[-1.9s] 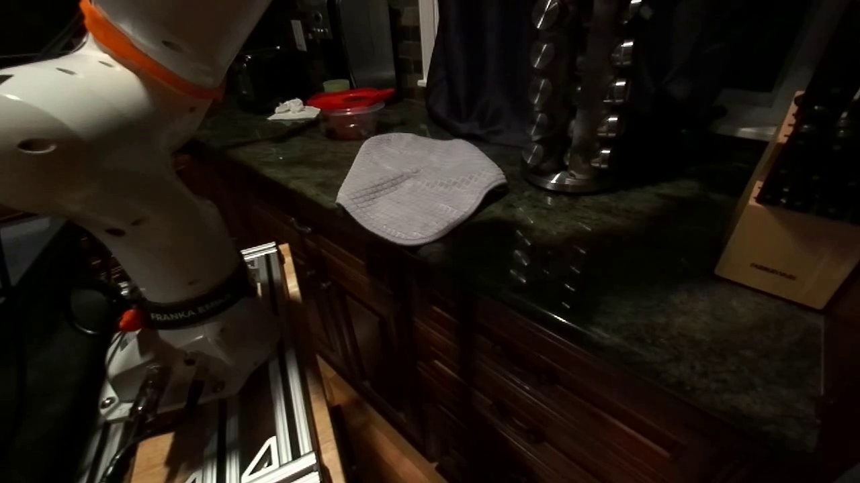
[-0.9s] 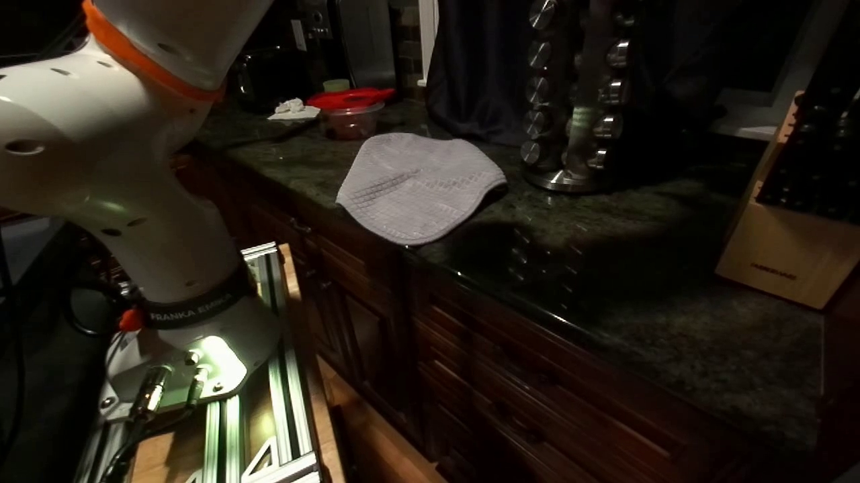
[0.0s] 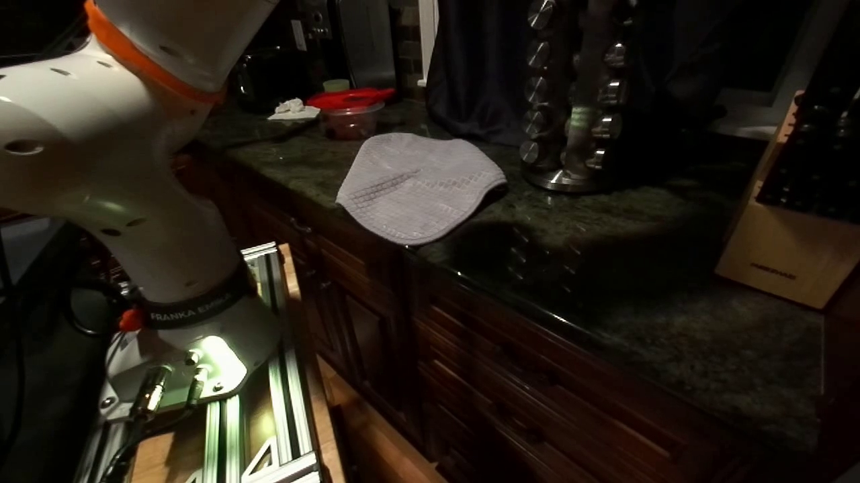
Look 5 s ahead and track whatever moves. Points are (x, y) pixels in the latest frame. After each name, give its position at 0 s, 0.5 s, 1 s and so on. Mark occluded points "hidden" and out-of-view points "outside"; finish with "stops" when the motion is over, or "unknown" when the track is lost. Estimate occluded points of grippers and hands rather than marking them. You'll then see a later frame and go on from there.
metal revolving spice rack: (578, 85) (578, 85) (579, 85) (580, 85) (583, 85) (590, 85) (601, 85) (612, 84) (624, 83) (641, 83) (658, 83)

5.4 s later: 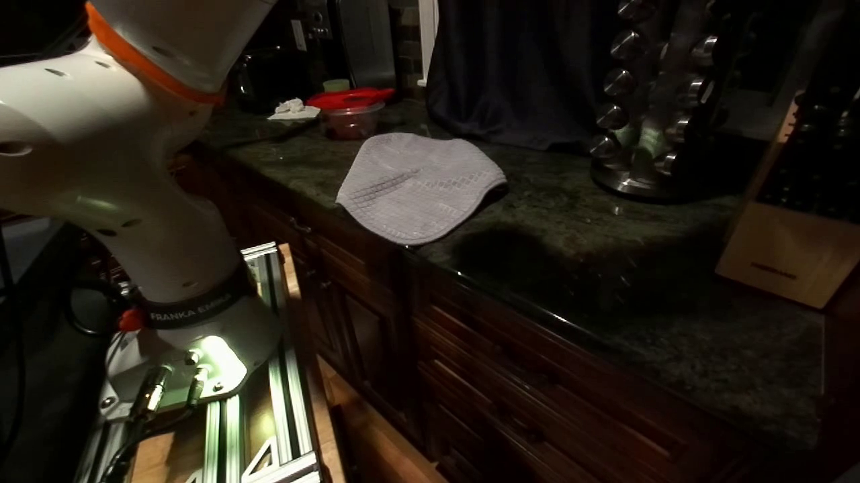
metal revolving spice rack: (658, 83) (662, 87) (665, 89) (667, 89) (669, 89) (672, 88) stops

